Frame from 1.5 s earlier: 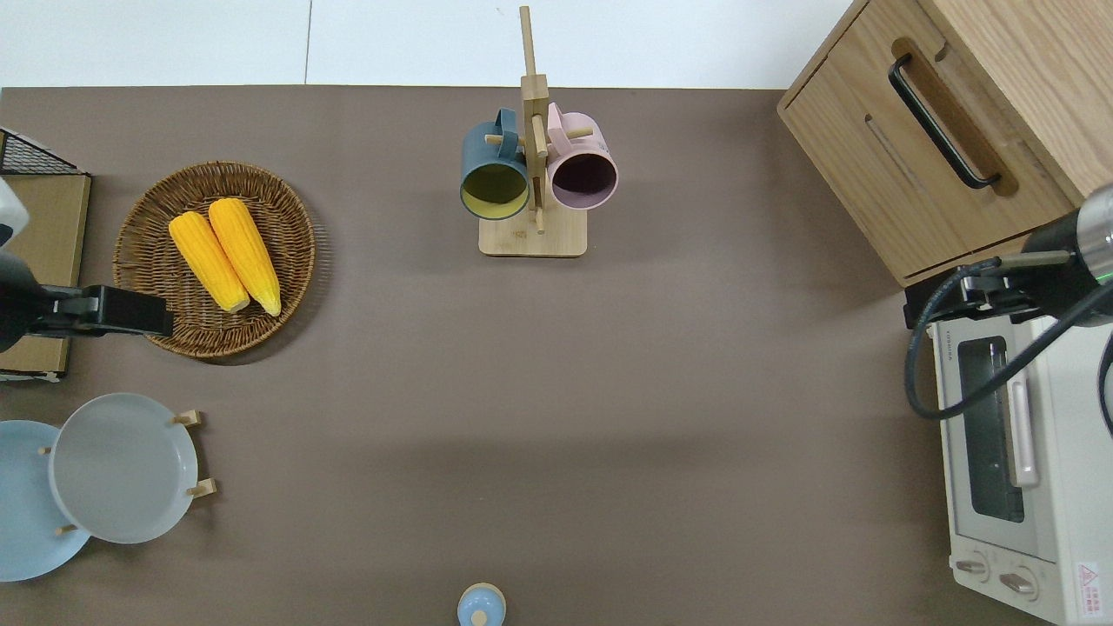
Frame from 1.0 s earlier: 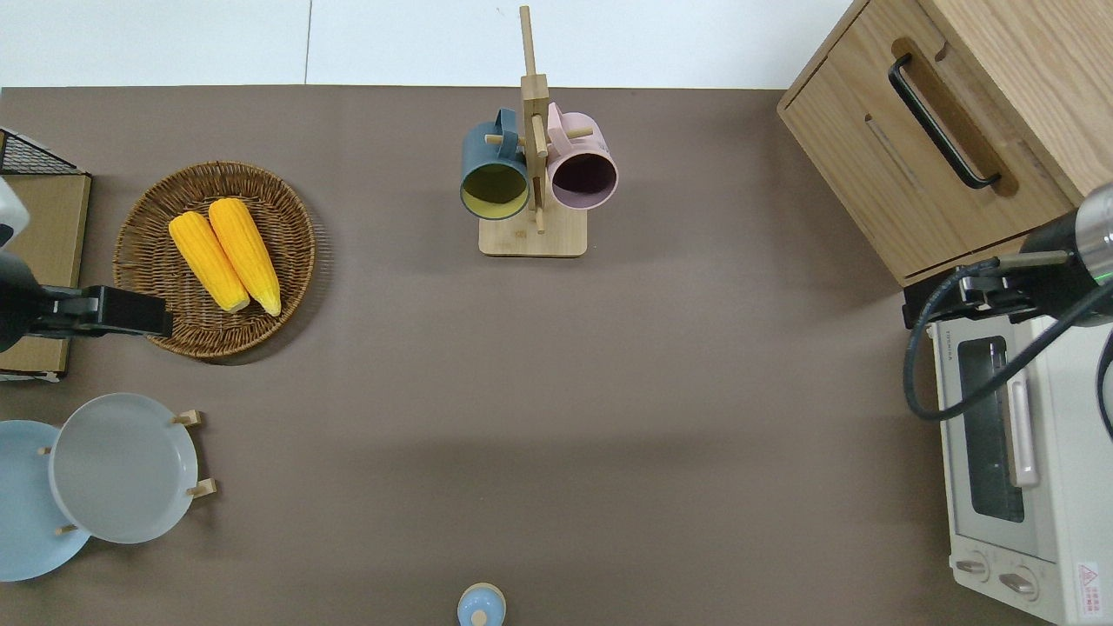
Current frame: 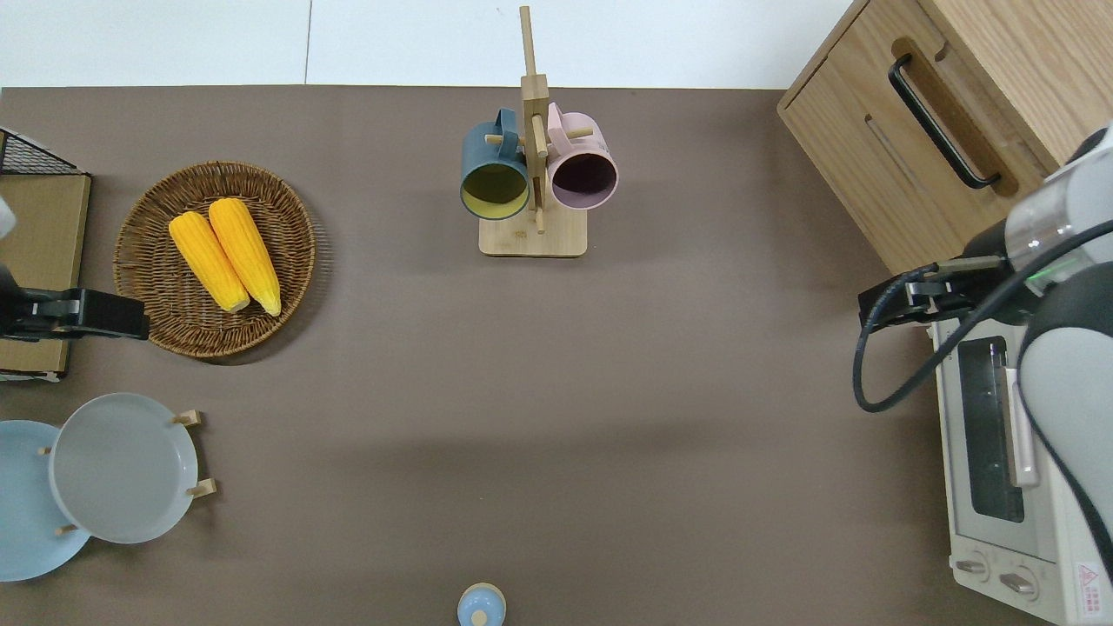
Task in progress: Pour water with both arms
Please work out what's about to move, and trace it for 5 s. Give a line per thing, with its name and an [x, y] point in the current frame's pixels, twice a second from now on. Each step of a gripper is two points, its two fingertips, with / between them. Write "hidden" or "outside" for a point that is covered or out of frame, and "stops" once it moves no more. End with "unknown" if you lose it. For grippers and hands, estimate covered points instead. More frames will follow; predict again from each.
right gripper: [861, 308]/[864, 322] [780, 303]/[788, 317] [700, 299]/[712, 312] [629, 277]/[645, 289] [574, 245]/[593, 255] [576, 219]/[595, 230] [580, 199]/[597, 215] [583, 184]/[598, 204] [584, 181]/[595, 198] stops

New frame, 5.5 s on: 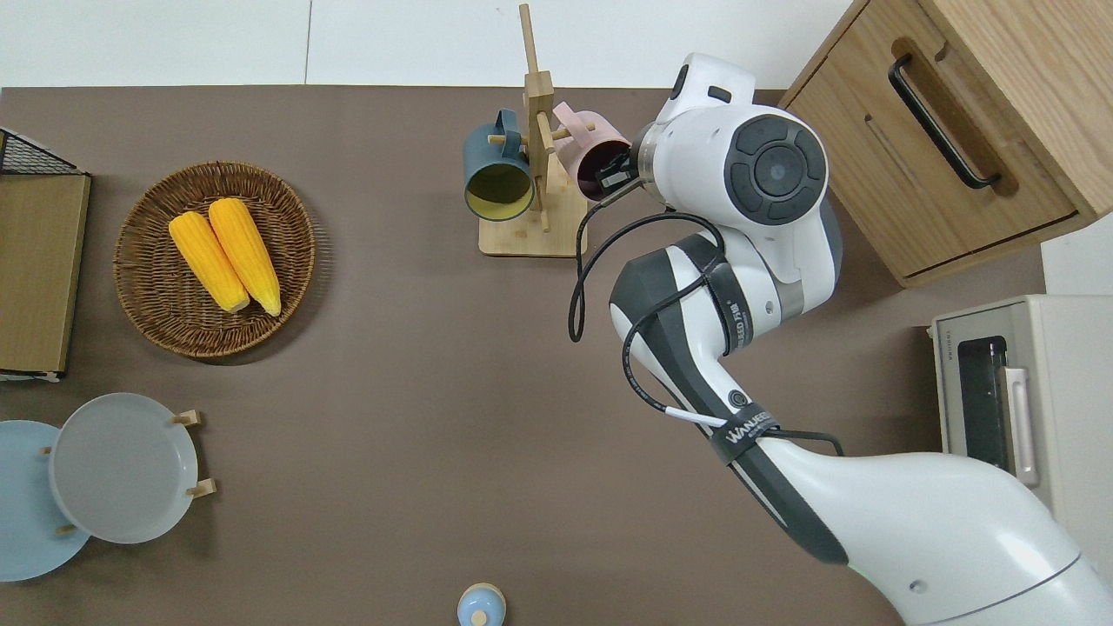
pink mug: [593, 153] [624, 151] [664, 146] [698, 193] [681, 269] [580, 336] [494, 381] [424, 400] [406, 394] stops
white bottle with silver cap: hidden hidden hidden hidden [32, 342] [77, 373] [107, 391] [129, 398] [135, 401] [136, 402] [216, 414]
left gripper: outside outside outside outside outside [143, 410]/[151, 391] [157, 416]/[166, 397] [177, 423]/[186, 404] [182, 424]/[191, 405] [184, 424]/[193, 405] [257, 447]/[268, 426]
right gripper: [600, 172]/[607, 186] [632, 170]/[639, 184] [675, 165]/[682, 179] [708, 211]/[716, 224] [689, 282]/[698, 291] [586, 335]/[596, 336] [499, 371]/[509, 367] [428, 386]/[437, 380] [403, 387]/[420, 374] [397, 376]/[417, 364] [541, 320]/[558, 337]

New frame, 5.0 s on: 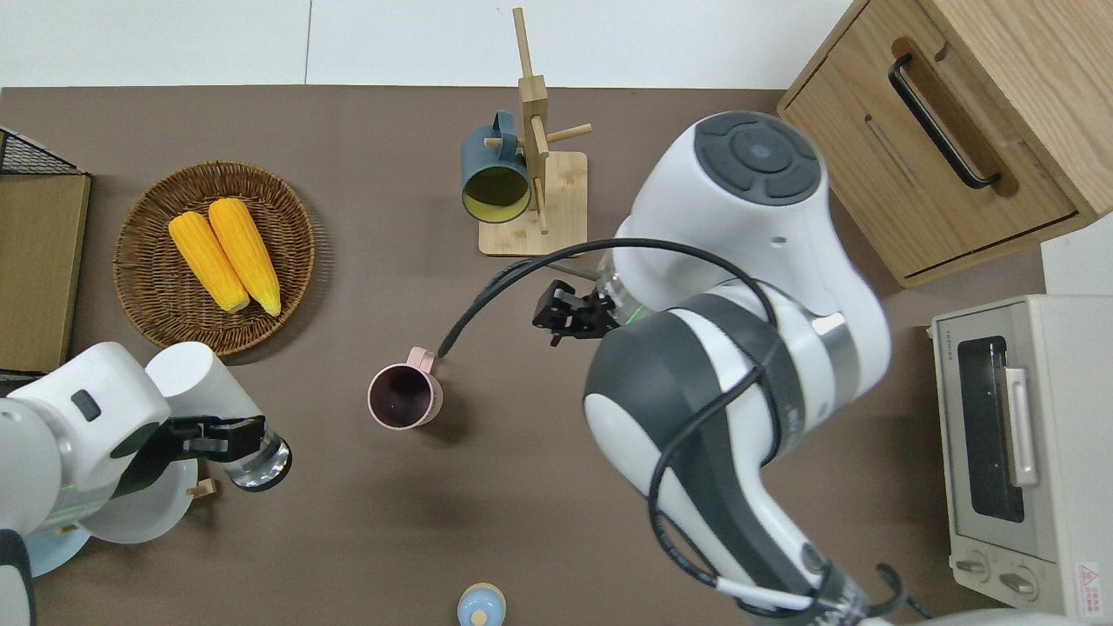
white bottle with silver cap: [216, 414] [291, 440] [322, 452] [351, 463] [374, 472] [378, 472] [376, 470] [373, 471] stops
left gripper: [257, 447]/[268, 426] [316, 478]/[331, 457] [344, 488]/[361, 469] [370, 496]/[389, 481] [391, 502]/[410, 488] [398, 493]/[414, 481] [403, 480]/[407, 478] [405, 474]/[396, 482] [404, 473]/[390, 484] stops
right gripper: [541, 320]/[558, 337] [712, 294]/[721, 313] [783, 287]/[789, 305] [846, 282]/[849, 299] [892, 277]/[894, 293] stops

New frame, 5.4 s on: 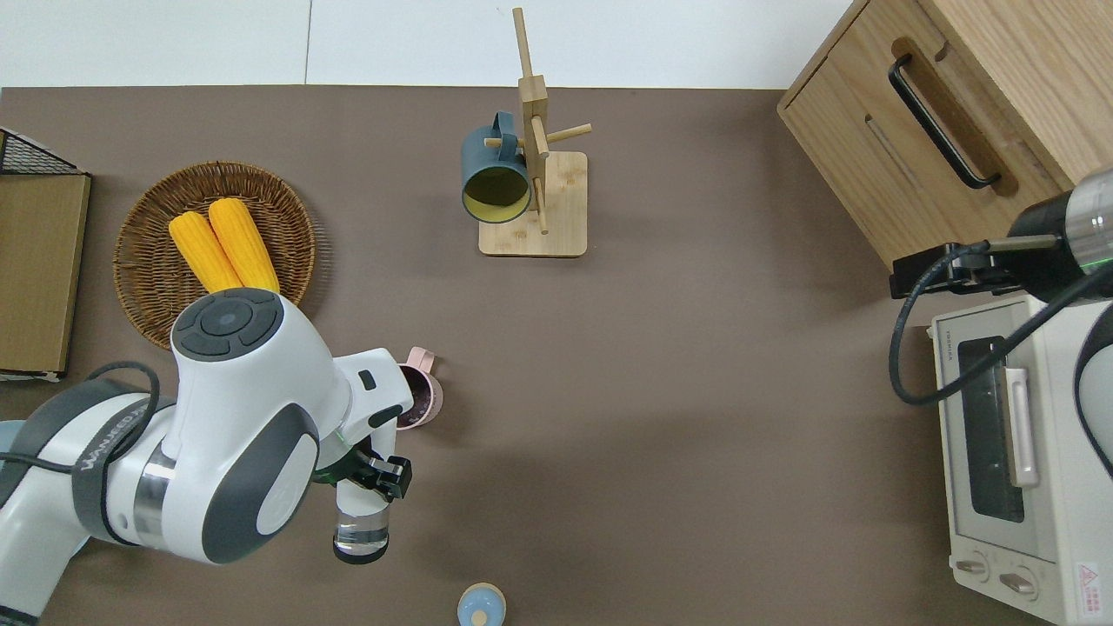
white bottle with silver cap: [367, 478] [367, 478] [368, 478] [368, 474] [365, 468] [328, 440] [226, 367] [91, 286] [16, 238] hidden hidden
left gripper: [403, 475]/[383, 489] [403, 475]/[383, 489] [404, 475]/[385, 488] [401, 479]/[391, 486] [389, 493]/[401, 484] [349, 471]/[367, 454] [256, 399]/[271, 380] [115, 309]/[129, 287] outside outside outside

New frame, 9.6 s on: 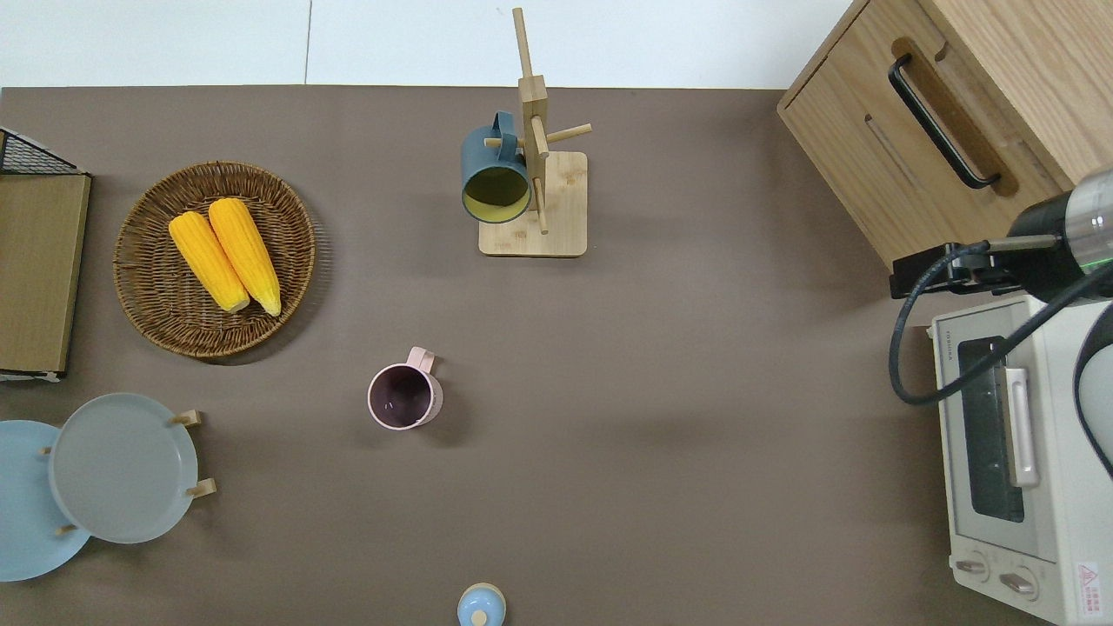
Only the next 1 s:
left gripper: outside [16, 299]/[16, 311] [100, 294]/[105, 313]

